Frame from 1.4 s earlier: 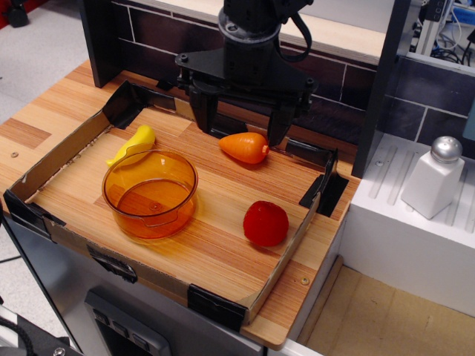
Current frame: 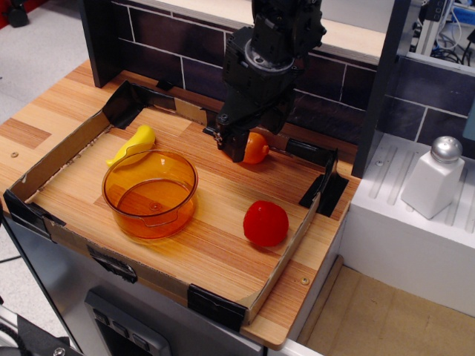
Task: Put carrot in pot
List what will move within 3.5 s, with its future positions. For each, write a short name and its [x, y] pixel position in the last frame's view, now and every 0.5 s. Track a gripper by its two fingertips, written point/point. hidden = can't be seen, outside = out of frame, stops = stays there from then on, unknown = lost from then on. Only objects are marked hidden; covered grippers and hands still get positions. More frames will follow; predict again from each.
orange toy carrot: [245, 148] [243, 149] [240, 151] [234, 152] [229, 154] [214, 161] [194, 173] [174, 185]
black robot gripper: [275, 133]/[236, 161] [269, 139]/[235, 166] [261, 143]/[231, 169] [251, 145]/[225, 167] [240, 146]/[219, 166] [224, 148]/[197, 169] [204, 150]/[164, 174] [184, 152]/[131, 179]

